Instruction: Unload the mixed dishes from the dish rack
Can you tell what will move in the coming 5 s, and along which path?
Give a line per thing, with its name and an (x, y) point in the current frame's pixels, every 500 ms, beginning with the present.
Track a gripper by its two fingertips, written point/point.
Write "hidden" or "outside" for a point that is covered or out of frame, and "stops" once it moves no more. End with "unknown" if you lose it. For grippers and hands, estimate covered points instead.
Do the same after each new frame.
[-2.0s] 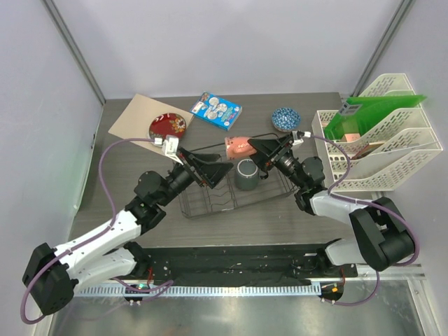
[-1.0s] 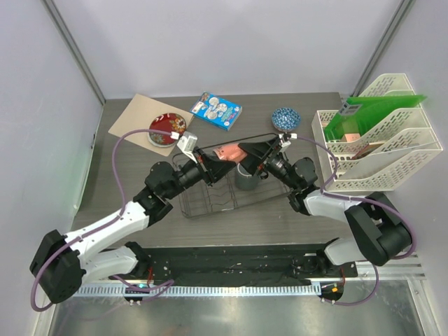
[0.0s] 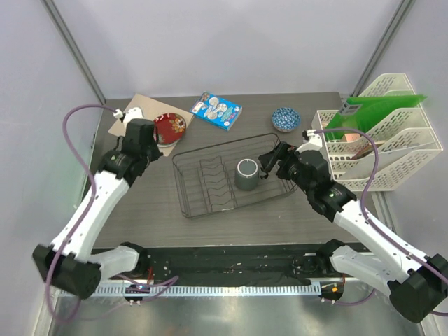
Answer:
dark grey mug: (248, 174) (248, 174) (248, 174) (248, 174) (248, 174) (248, 174) (248, 174) (249, 174) (254, 171) (260, 170) (262, 169)
robot's left gripper: (153, 150)/(154, 149) (163, 169)/(164, 169) (157, 168)/(169, 162) (148, 148)/(166, 137) (170, 152)/(189, 146) (179, 158)/(197, 153) (207, 166)/(223, 165) (237, 176)/(242, 176) (241, 174)/(246, 174) (237, 168)/(251, 169) (214, 158)/(230, 158)
robot's right gripper: (260, 157)/(279, 162) (262, 162)/(280, 166) (261, 163)/(280, 167) (262, 164)/(281, 167) (255, 165)/(275, 164) (246, 167)/(266, 164) (245, 169)/(263, 167) (245, 170)/(264, 168) (247, 175)/(265, 175) (248, 182)/(266, 181) (258, 183)/(275, 184)

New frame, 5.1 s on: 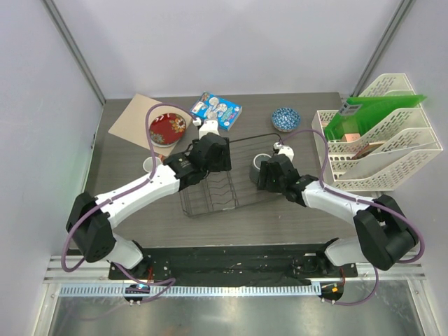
dark grey mug: (262, 169) (265, 166) (268, 157) (259, 146) (240, 141) (230, 143) (225, 148) (229, 147) (193, 150) (164, 168) (161, 192)
robot's left gripper: (212, 160)/(229, 159) (211, 164)/(227, 163) (208, 166)/(224, 165) (190, 154)/(213, 150) (196, 147)/(211, 151) (215, 151)/(228, 154) (220, 148)/(226, 150) (226, 149)/(226, 149) (203, 144)/(204, 144) (161, 164)/(162, 164) (167, 190)/(168, 190)
robot's right gripper: (259, 183)/(275, 184) (263, 182)/(270, 182) (267, 183)/(271, 183) (256, 162)/(259, 162) (233, 149)/(233, 150) (222, 161)/(222, 162) (221, 170)/(220, 170) (221, 170)/(221, 170) (227, 156)/(239, 155) (248, 165)/(268, 166) (252, 168)/(271, 169)

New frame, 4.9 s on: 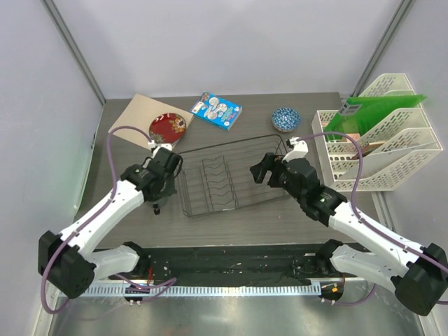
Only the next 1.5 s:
robot's left gripper: (167, 190)/(167, 190) (175, 192)/(176, 192) (164, 194)/(180, 191) (144, 169)/(172, 163)

